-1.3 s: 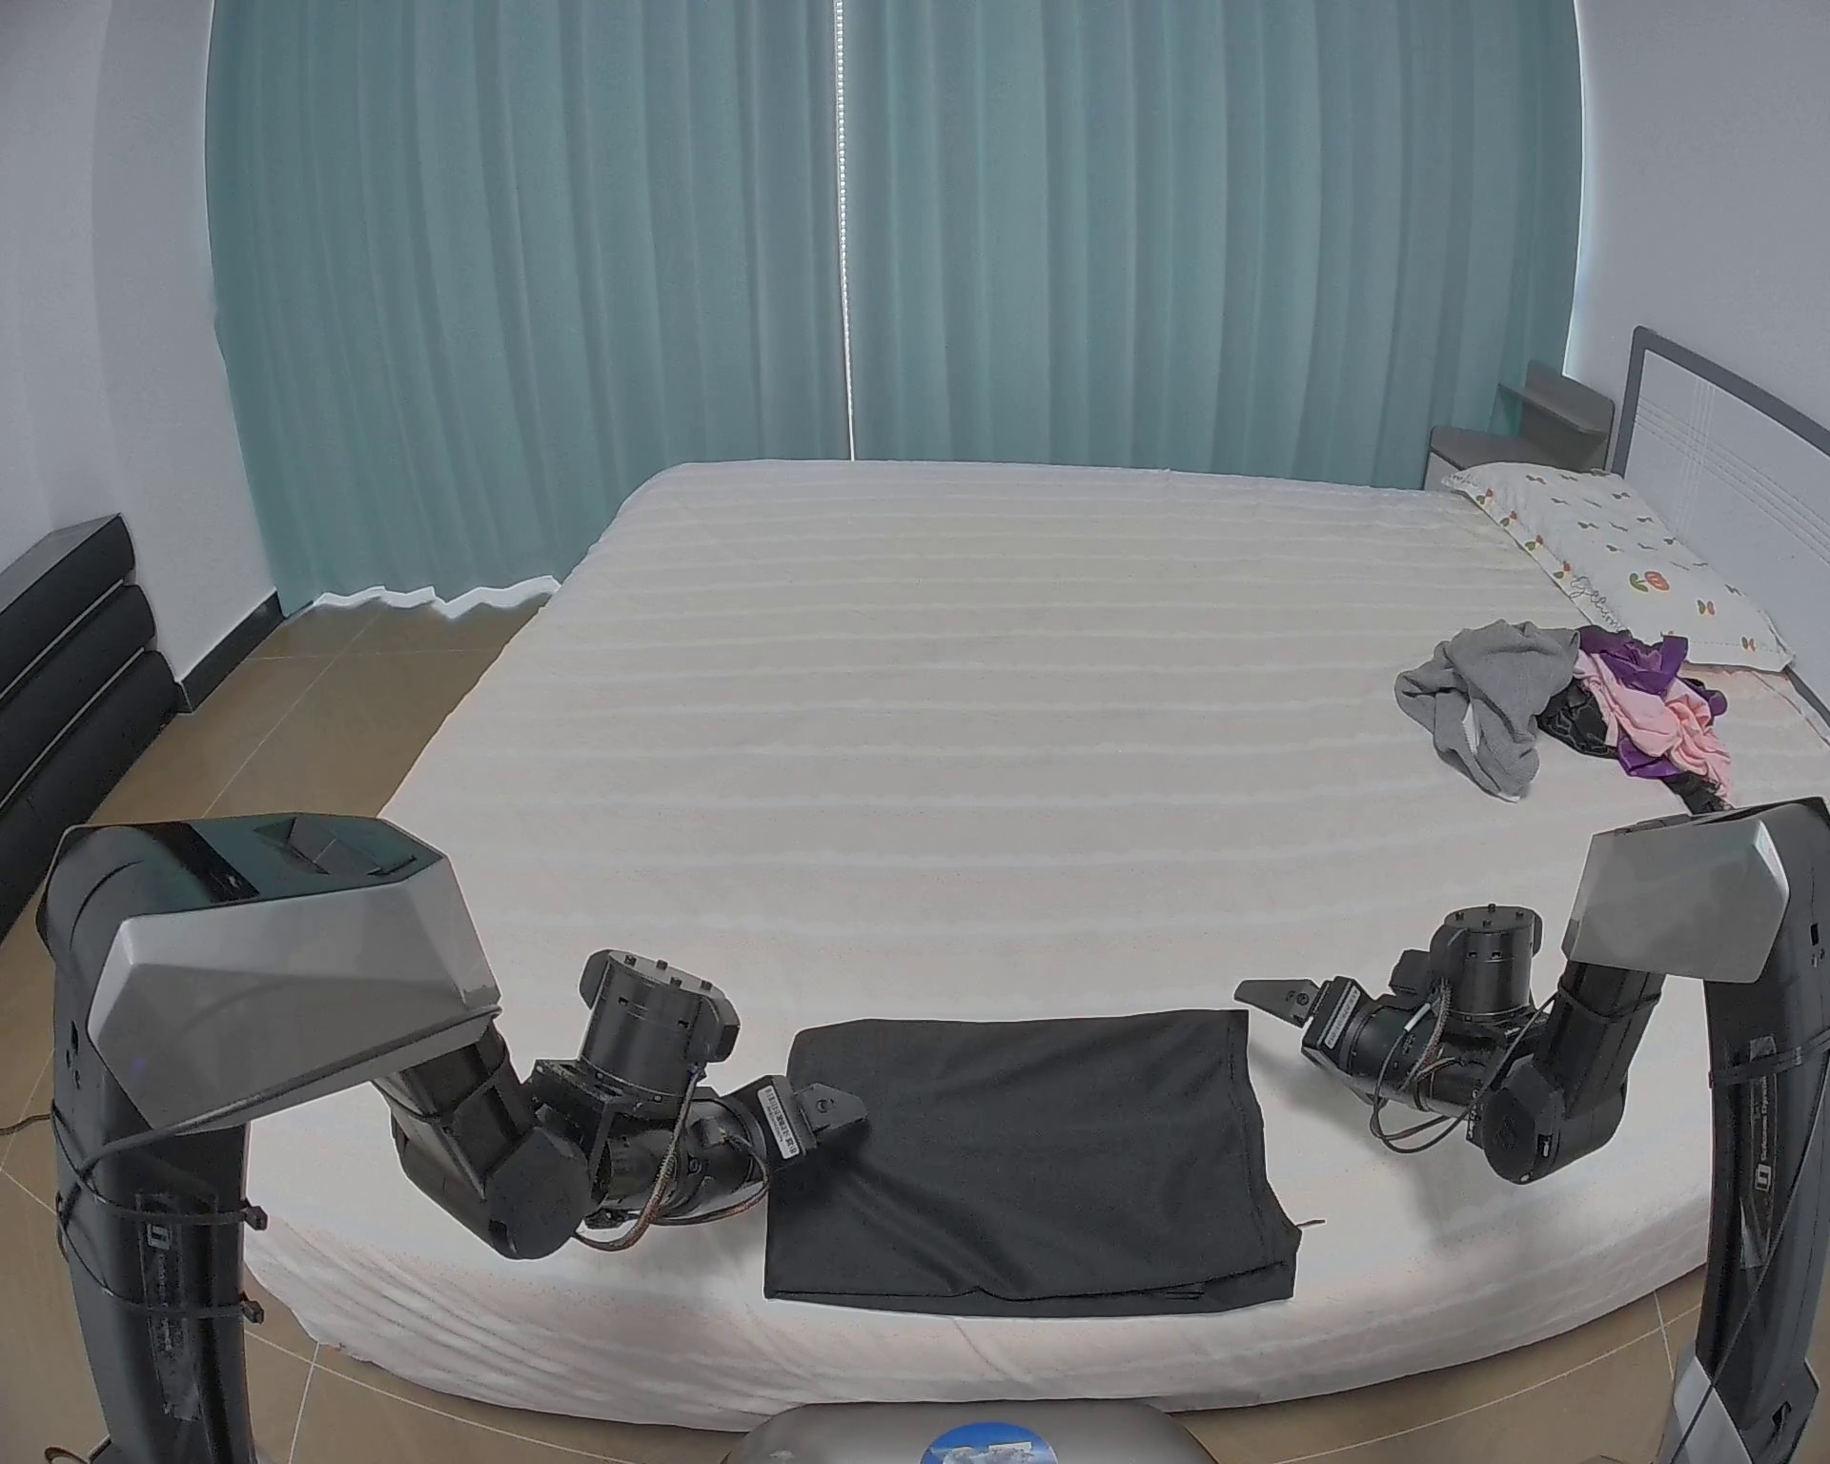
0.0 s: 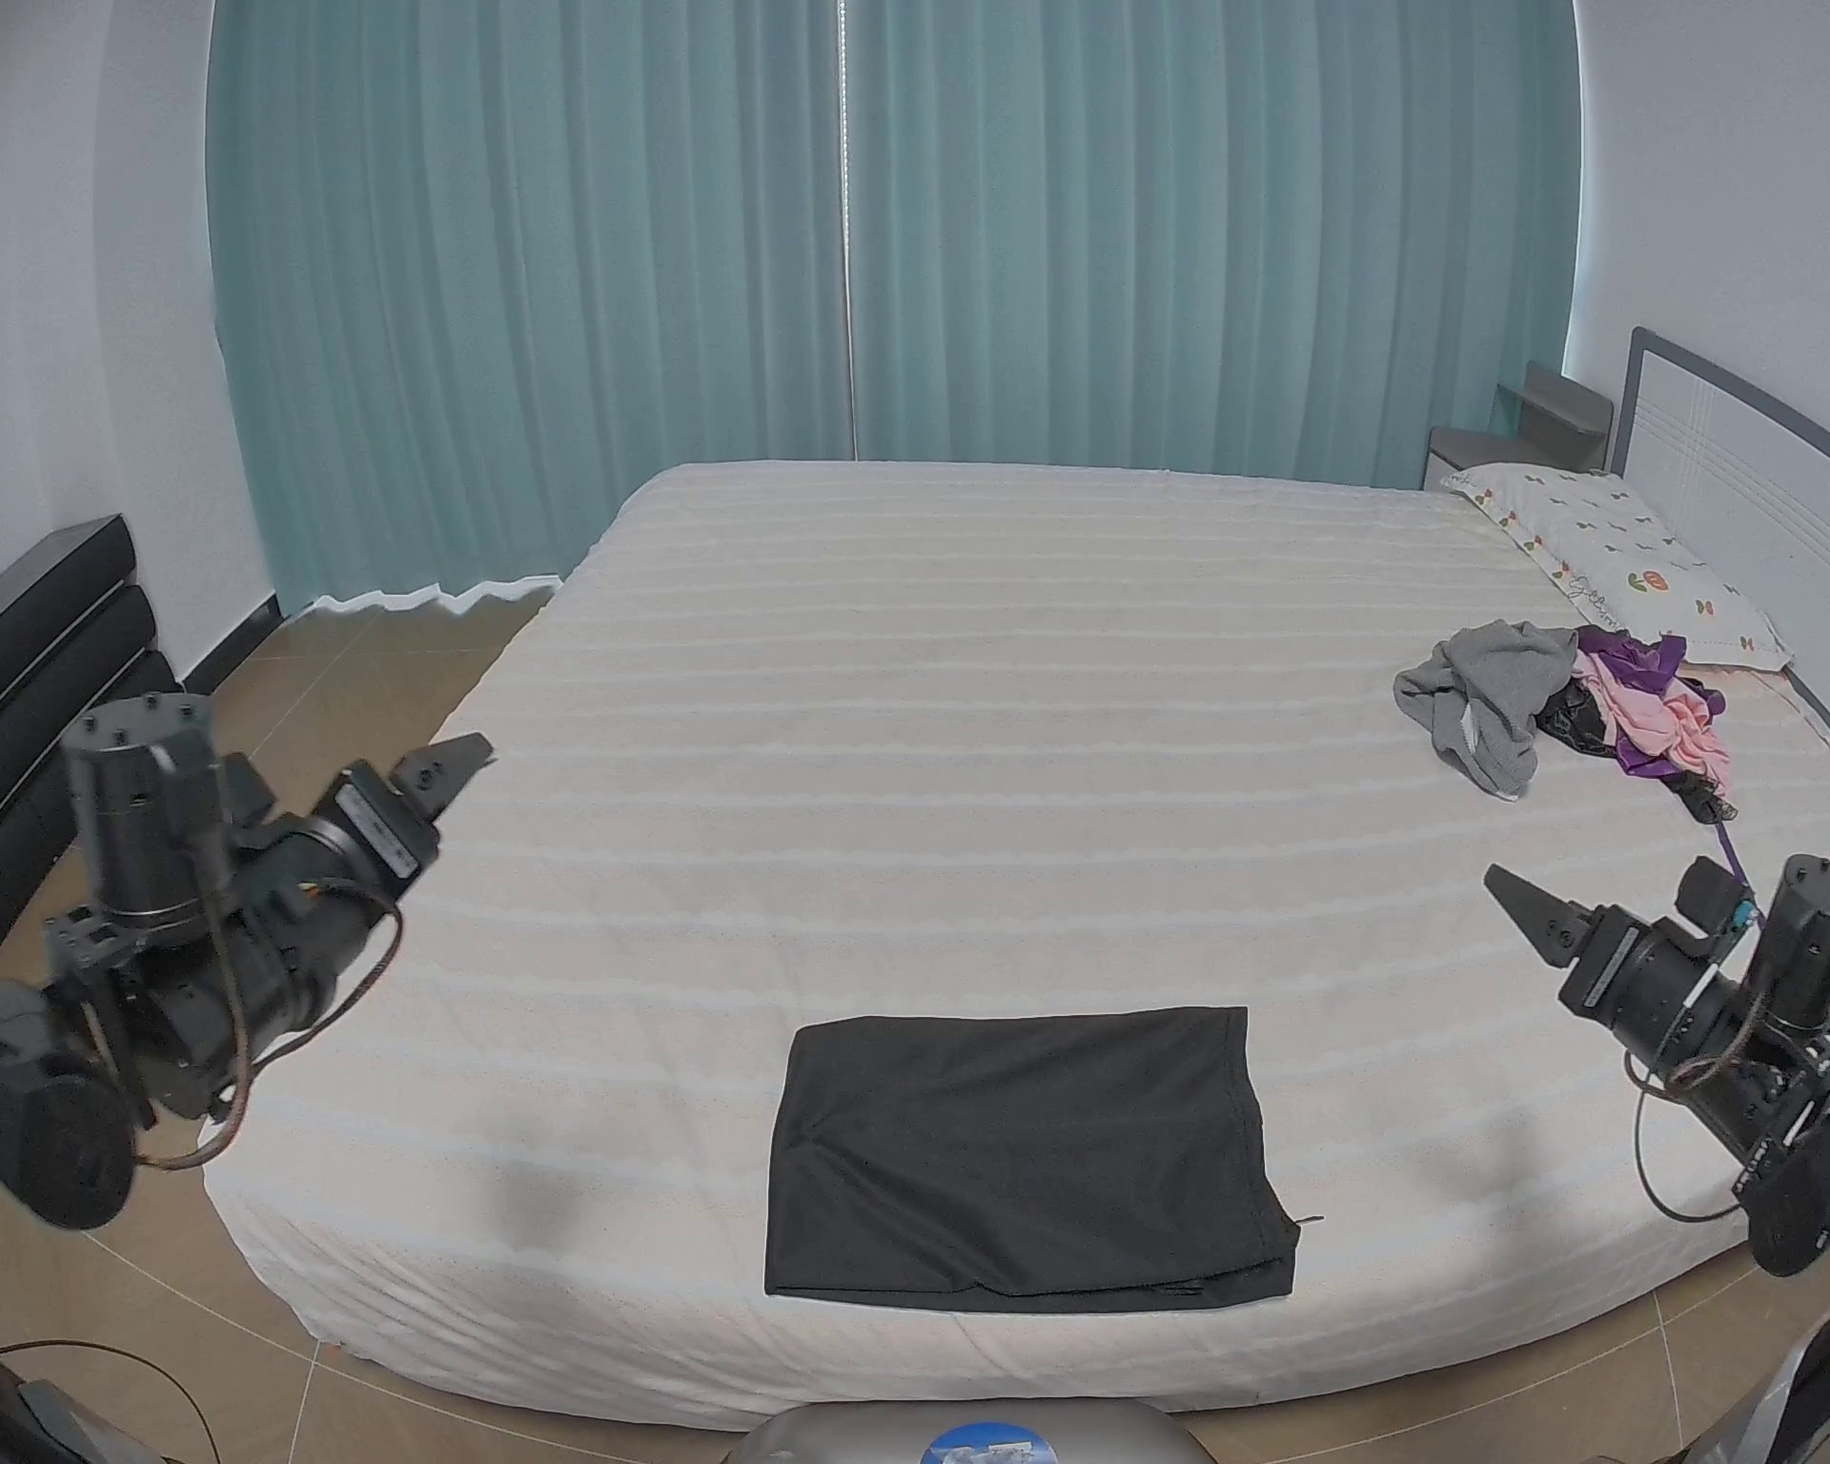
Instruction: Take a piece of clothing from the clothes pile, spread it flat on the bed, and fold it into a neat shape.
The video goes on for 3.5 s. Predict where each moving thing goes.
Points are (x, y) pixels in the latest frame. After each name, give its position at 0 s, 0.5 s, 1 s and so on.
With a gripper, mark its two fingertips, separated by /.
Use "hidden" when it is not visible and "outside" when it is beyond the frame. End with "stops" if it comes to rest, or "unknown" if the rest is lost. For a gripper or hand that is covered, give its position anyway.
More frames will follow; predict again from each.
robot's left gripper: (386, 872)/(484, 758) (123, 903)/(208, 799) outside/(18, 1027) outside/(6, 1134) outside/(53, 1201) (30, 1213)/(147, 1247) (104, 1225)/(236, 1307) (103, 1224)/(235, 1306)
robot's right gripper: (1490, 881)/(1566, 919) (1621, 992)/(1690, 992) (1675, 1212)/(1757, 1129) (1654, 1268)/(1752, 1179) (1691, 1263)/(1800, 1154) (1727, 1223)/(1828, 1143) (1715, 1234)/(1815, 1165) (1715, 1234)/(1814, 1165)

